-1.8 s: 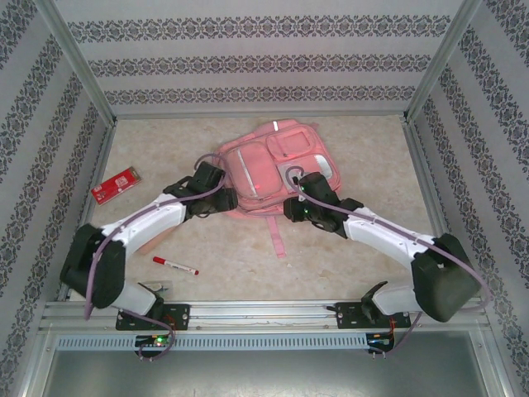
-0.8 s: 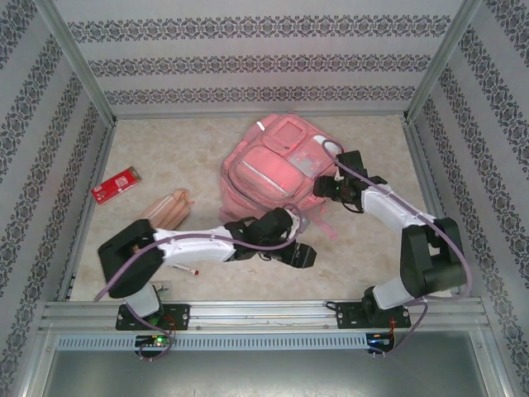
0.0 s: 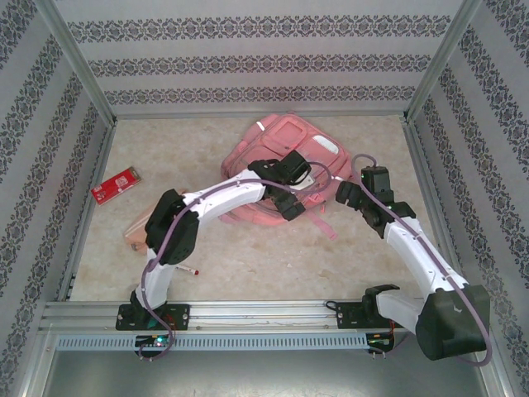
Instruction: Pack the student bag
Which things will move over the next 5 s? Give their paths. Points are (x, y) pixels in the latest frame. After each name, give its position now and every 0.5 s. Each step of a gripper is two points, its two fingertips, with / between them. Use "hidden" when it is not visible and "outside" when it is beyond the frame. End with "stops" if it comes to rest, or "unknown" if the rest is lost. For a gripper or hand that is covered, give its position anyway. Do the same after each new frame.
pink backpack: (285, 169) (285, 169) (284, 168) (282, 171) (280, 175) (278, 179) (279, 180) (285, 181) (289, 181) (293, 182) (296, 180)
robot's left gripper: (277, 185)/(293, 210) (271, 187)/(282, 202) (272, 192)/(276, 201) (266, 188)/(266, 188) (264, 186)/(264, 187) (269, 190)/(269, 191) (271, 189)/(271, 189) (274, 189)/(274, 189) (276, 191)/(276, 191) (279, 191)/(280, 191) (286, 187)/(286, 187)
robot's right gripper: (345, 190)/(373, 200) (339, 196)/(364, 203) (331, 198)/(354, 204) (315, 189)/(333, 185) (308, 204)/(320, 198) (308, 199)/(309, 198) (303, 204)/(303, 204) (310, 209)/(310, 209) (318, 209)/(318, 209) (304, 211)/(304, 211) (284, 215)/(287, 215)

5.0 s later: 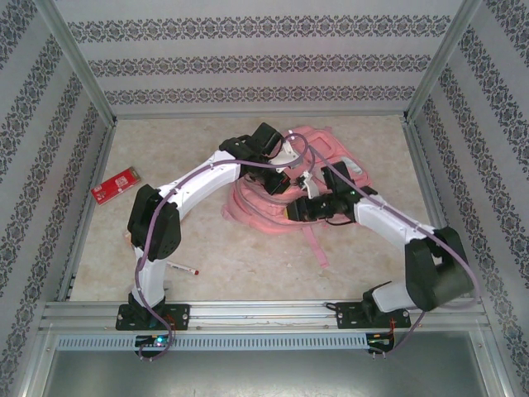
robot's left gripper: (286, 187)/(286, 187) (289, 188)/(289, 188) (291, 195)/(291, 196) (291, 203)/(291, 203) (283, 199)/(286, 207) (272, 216)/(275, 226) (263, 212)/(268, 222) (252, 215)/(259, 225) (254, 205)/(264, 216) (265, 202)/(269, 212) (270, 201)/(273, 209)
robot's right gripper: (284, 215)/(287, 215) (300, 209)/(309, 201) (304, 205)/(311, 189) (299, 203)/(301, 186) (297, 199)/(297, 199) (300, 184)/(300, 184) (286, 216)/(284, 198) (281, 210)/(281, 209) (289, 184)/(289, 184) (286, 182)/(286, 182) (284, 192)/(284, 192)

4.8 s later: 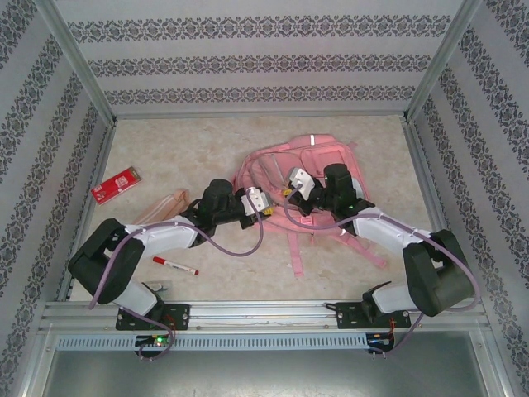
pink backpack: (301, 185) (303, 186) (304, 187) (303, 191) (306, 194) (302, 196) (310, 200) (314, 200) stops
robot's left gripper: (270, 199)/(273, 208) (273, 208)/(276, 216) (275, 207)/(275, 207) (270, 209)/(270, 209) (253, 207)/(253, 207) (246, 202)/(246, 202) (261, 215)/(261, 215) (250, 206)/(250, 206) (260, 207)/(267, 218) (272, 223)/(279, 234) (273, 227)/(273, 227)
robot's right gripper: (283, 191)/(283, 191) (284, 192)/(284, 192) (284, 193)/(284, 193) (286, 198)/(286, 198) (287, 209)/(287, 209) (280, 223)/(282, 205) (272, 241)/(277, 217) (283, 234)/(283, 234) (292, 228)/(292, 228) (294, 221)/(294, 221) (294, 224)/(294, 224)

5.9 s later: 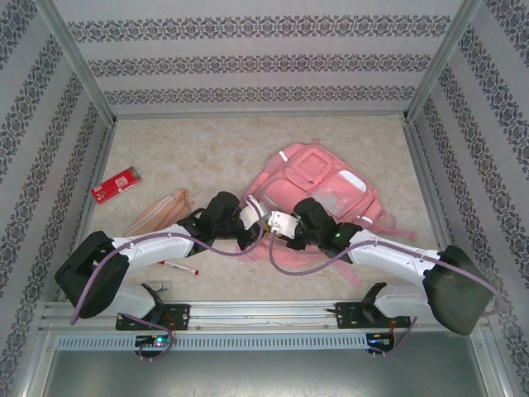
pink backpack: (312, 204) (307, 206) (311, 205) (313, 208) (306, 213) (303, 213) (307, 209) (313, 207) (308, 209) (305, 213) (304, 214)
robot's left gripper: (267, 229)/(268, 229) (241, 214)/(241, 214) (262, 222)/(262, 222) (256, 216)/(256, 216) (245, 203)/(249, 209) (265, 227)/(273, 244) (270, 231)/(277, 242) (274, 224)/(282, 234) (274, 230)/(274, 230) (246, 209)/(246, 209) (266, 225)/(270, 238)
robot's right gripper: (280, 230)/(282, 225) (286, 229)/(286, 226) (278, 238)/(285, 211) (281, 226)/(281, 226) (291, 240)/(291, 239) (290, 233)/(290, 232) (292, 229)/(292, 228) (295, 223)/(295, 222) (293, 225)/(293, 224) (291, 234)/(291, 233) (292, 233)/(292, 232)

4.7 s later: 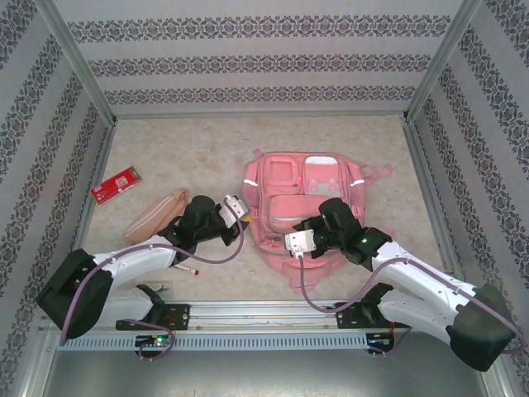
robot's left gripper: (250, 218)/(250, 218) (273, 236)/(277, 247) (277, 234)/(280, 241) (277, 235)/(280, 242) (279, 233)/(280, 234) (273, 229)/(273, 230) (264, 225)/(265, 225) (253, 210)/(253, 210) (260, 216)/(260, 217) (260, 218)/(260, 219) (256, 208)/(257, 208)
robot's right gripper: (292, 235)/(291, 234) (292, 232)/(292, 231) (295, 230)/(295, 230) (297, 227)/(297, 226) (297, 225)/(297, 224) (297, 224)/(297, 224) (302, 229)/(302, 228) (301, 234)/(301, 233) (279, 243)/(286, 217) (283, 232)/(283, 232) (292, 238)/(292, 238)

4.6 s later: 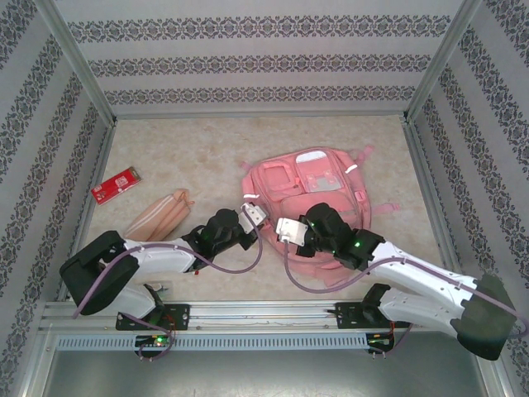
pink backpack: (309, 213) (312, 213) (312, 213) (307, 213) (298, 206) (284, 194) stops
peach fabric pencil case: (159, 218) (159, 218) (159, 218) (159, 221) (159, 222) (159, 222) (159, 222) (159, 222) (158, 218) (188, 194) (226, 195)
robot's left gripper: (262, 218)/(262, 219) (255, 204)/(255, 204) (230, 177)/(246, 187) (208, 209)/(230, 207) (167, 224)/(192, 216) (163, 233)/(187, 223) (167, 221)/(192, 212) (166, 209)/(192, 199) (180, 203)/(183, 202) (208, 187)/(210, 187) (251, 224)/(251, 226)
robot's right gripper: (286, 233)/(286, 233) (292, 237)/(292, 237) (287, 223)/(302, 205) (328, 233)/(346, 240) (286, 221)/(296, 223) (282, 217)/(296, 213) (287, 220)/(302, 215) (283, 218)/(299, 213) (276, 215)/(292, 212) (269, 198)/(286, 196) (265, 190)/(279, 199)

